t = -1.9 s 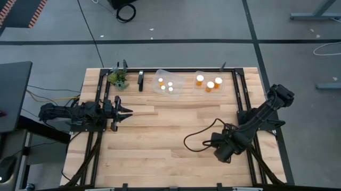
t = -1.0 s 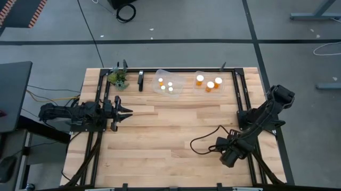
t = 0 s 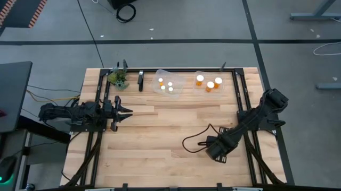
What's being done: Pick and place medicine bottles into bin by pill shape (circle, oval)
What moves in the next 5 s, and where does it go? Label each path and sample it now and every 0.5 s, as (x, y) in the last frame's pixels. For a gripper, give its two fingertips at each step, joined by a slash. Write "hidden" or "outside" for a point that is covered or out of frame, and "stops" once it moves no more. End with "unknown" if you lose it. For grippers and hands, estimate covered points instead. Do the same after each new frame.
robot's right gripper: (220, 151)/(221, 143) (217, 141)/(218, 133) (216, 129)/(217, 122) (213, 115)/(214, 107) (214, 100)/(215, 93) (217, 92)/(219, 85) (217, 92)/(219, 86) (215, 91)/(218, 84) (213, 91)/(216, 85) (210, 89)/(213, 83) (214, 94)/(216, 89)

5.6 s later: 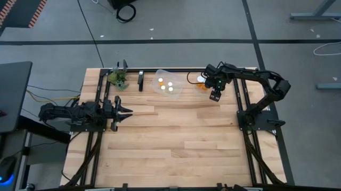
robot's right gripper: (214, 96)/(217, 90) (214, 96)/(217, 90) (213, 97)/(216, 90) (212, 93)/(215, 86) (211, 89)/(214, 82) (211, 85)/(215, 77) (211, 88)/(214, 79) (214, 103)/(213, 94) (212, 108)/(212, 101) (213, 109)/(213, 104) (214, 107)/(213, 104)

